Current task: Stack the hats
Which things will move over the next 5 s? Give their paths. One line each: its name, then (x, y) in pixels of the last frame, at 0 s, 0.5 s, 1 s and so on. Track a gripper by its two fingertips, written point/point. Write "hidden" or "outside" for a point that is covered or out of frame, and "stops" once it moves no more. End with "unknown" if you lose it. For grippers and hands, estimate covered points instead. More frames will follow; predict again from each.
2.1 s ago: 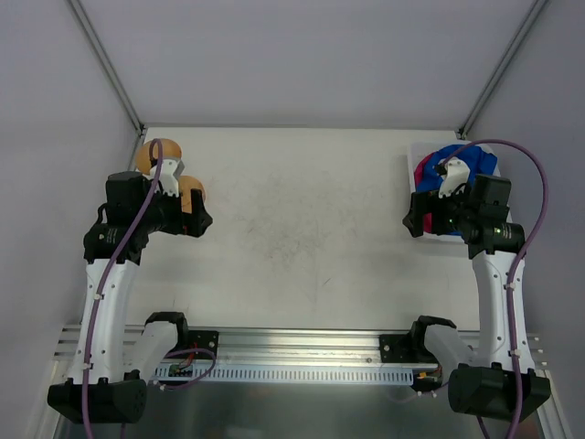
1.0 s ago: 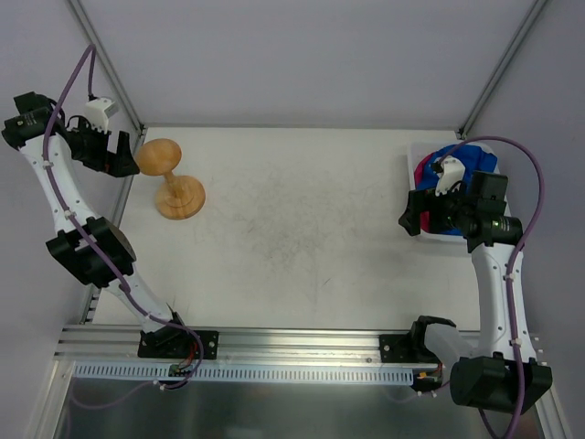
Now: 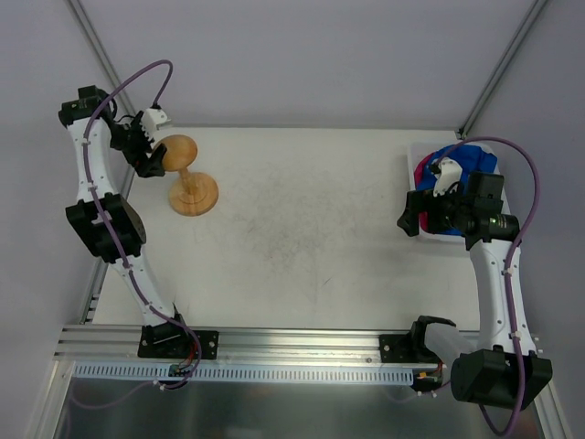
wooden hat stand: (186, 177) (234, 170) (268, 162) (282, 158) stops
blue baseball cap: (460, 204) (460, 204) (460, 204) (460, 204) (460, 204) (460, 204) (460, 204) (460, 204) (460, 204) (454, 187) (363, 205)
robot's left gripper: (154, 151)/(166, 173) (211, 148)/(219, 168) (248, 147)/(260, 162) (264, 143)/(277, 159) (261, 154)/(275, 170) (208, 190)/(232, 196) (202, 182)/(230, 185) (204, 175)/(231, 185) (207, 173)/(232, 186) (216, 167)/(237, 182) (243, 165)/(255, 181)
robot's right gripper: (399, 223)/(428, 215) (398, 225)/(427, 218) (397, 225)/(426, 218) (396, 222)/(424, 217) (397, 210)/(426, 206) (398, 202)/(428, 198) (437, 186)/(470, 184) (444, 194)/(466, 192) (455, 201)/(456, 201) (452, 160)/(453, 159) (374, 171)/(374, 171)

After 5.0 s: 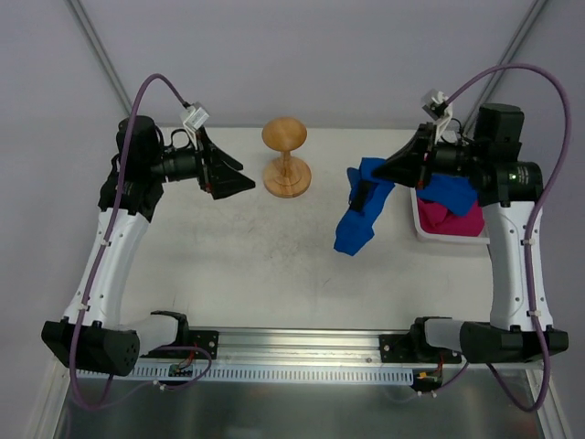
blue baseball cap: (363, 205) (328, 212) (303, 193) (285, 165) (285, 164) (294, 175) (292, 167) (281, 143) (279, 104) (285, 82) (287, 79)
robot's left gripper: (243, 165)/(255, 181) (266, 204)/(271, 203) (274, 207)/(275, 195) (277, 206)/(275, 181) (278, 185)/(273, 155) (275, 176)/(275, 175) (255, 147)/(255, 147) (243, 129)/(243, 130) (247, 81)/(248, 82) (260, 64)/(261, 66) (265, 53)/(267, 56)
robot's right gripper: (374, 171)/(374, 171) (338, 181)/(337, 180) (312, 149)/(312, 148) (300, 120)/(300, 120) (292, 121)/(292, 121) (293, 145)/(293, 144) (320, 206)/(337, 164) (337, 195)/(361, 163) (318, 139)/(344, 104) (315, 69)/(335, 48) (315, 59)/(315, 59)

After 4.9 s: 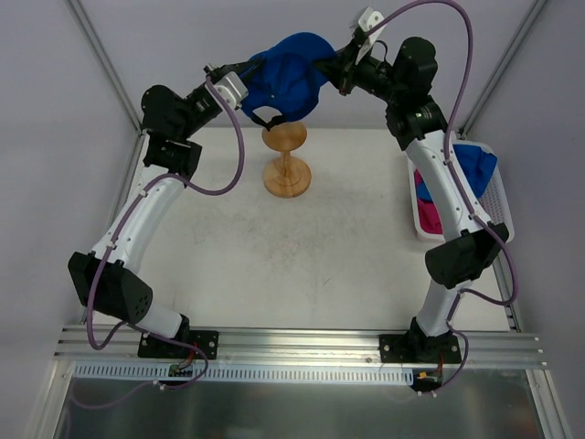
blue baseball cap: (286, 80) (289, 79) (287, 119) (282, 138) (287, 147) (287, 150) (283, 152) (285, 158) stops
robot's left gripper: (265, 57)/(266, 58) (251, 48)/(278, 79) (220, 90)/(254, 120) (213, 120)/(247, 141) (216, 130)/(249, 148) (217, 133)/(250, 150) (218, 137)/(250, 153) (217, 139)/(249, 154) (218, 148)/(249, 163) (233, 165)/(259, 182) (235, 172)/(260, 186)
robot's right gripper: (314, 61)/(314, 61) (309, 68)/(310, 67) (308, 119)/(309, 119) (302, 144)/(302, 144) (304, 172)/(309, 161) (297, 180)/(306, 157) (305, 179)/(305, 178) (302, 187)/(308, 171) (306, 198)/(314, 178) (376, 150)/(403, 137) (437, 193)/(454, 187)

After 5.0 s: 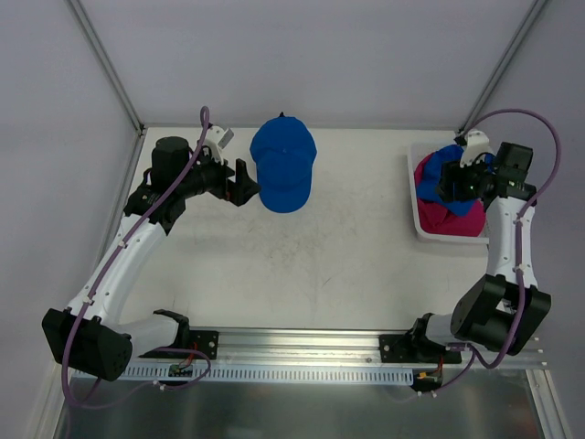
blue baseball cap: (456, 178) (456, 178) (456, 177) (456, 175) (458, 166) (453, 169) (450, 169) (451, 164) (435, 142) (374, 103) (335, 74)
robot's left gripper: (235, 172)/(260, 186) (233, 172)/(259, 186) (230, 172)/(257, 185) (230, 174)/(257, 186) (229, 175)/(256, 185) (229, 173)/(256, 184) (228, 173)/(255, 184) (227, 173)/(255, 184) (223, 171)/(251, 182) (210, 167)/(239, 174) (232, 133)/(250, 154)
robot's right gripper: (436, 190)/(455, 185) (451, 206)/(464, 196) (453, 213)/(466, 200) (447, 217)/(462, 204) (467, 192)/(470, 189) (467, 186)/(467, 186) (460, 179)/(462, 178) (452, 183)/(456, 180) (469, 126)/(469, 126) (392, 90)/(393, 90) (381, 67)/(382, 66)

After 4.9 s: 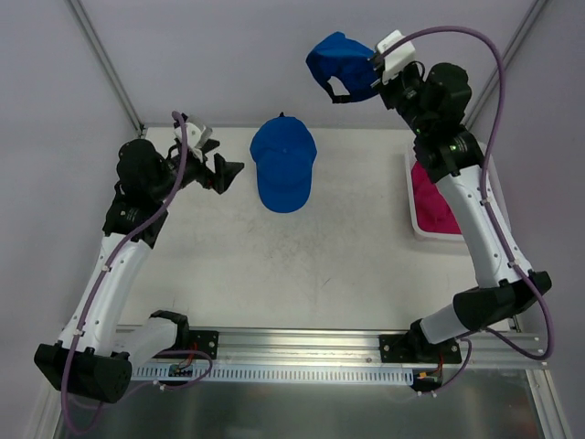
blue baseball cap: (344, 68) (303, 98) (271, 130) (275, 132) (294, 88) (285, 89) (280, 99) (285, 82) (287, 102) (282, 115) (282, 99)
robot's left gripper: (220, 142)/(243, 162) (279, 138)/(289, 157) (278, 121)/(281, 125) (268, 129)/(272, 135) (235, 134)/(262, 167) (178, 142)/(219, 161) (175, 154)/(215, 169) (179, 156)/(218, 171) stops
robot's right gripper: (379, 67)/(379, 66) (347, 97)/(348, 96) (300, 145)/(300, 144) (316, 132)/(316, 131) (332, 83)/(332, 82) (304, 88)/(305, 88) (302, 121)/(302, 120) (303, 104)/(303, 103) (304, 115)/(304, 114) (298, 129)/(298, 129) (296, 116)/(296, 115)

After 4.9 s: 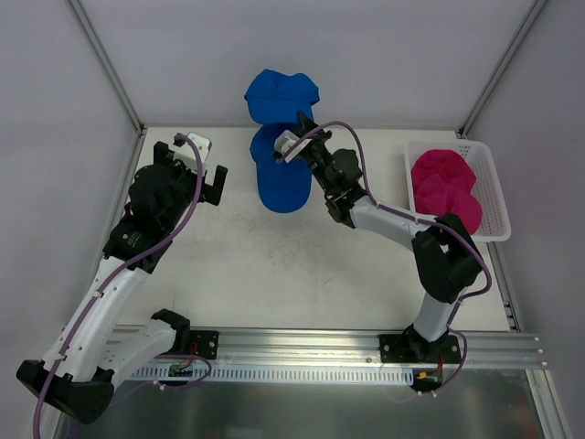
blue baseball cap: (282, 97) (283, 108) (287, 122) (286, 137) (285, 152) (284, 158) stops
robot's left gripper: (183, 157)/(221, 173) (183, 158)/(221, 173) (183, 158)/(221, 174) (184, 158)/(222, 174) (188, 159)/(225, 175) (220, 182)/(247, 195) (241, 192)/(255, 189) (245, 184)/(259, 179) (247, 176)/(261, 172) (257, 179)/(268, 175) (263, 184)/(272, 181)
robot's right gripper: (297, 113)/(297, 112) (294, 119)/(294, 119) (302, 138)/(303, 137) (296, 161)/(296, 160) (294, 204)/(308, 181) (317, 187)/(340, 160) (314, 194)/(327, 194) (306, 190)/(316, 192) (304, 179)/(316, 181) (307, 185)/(309, 186) (307, 184)/(310, 186)

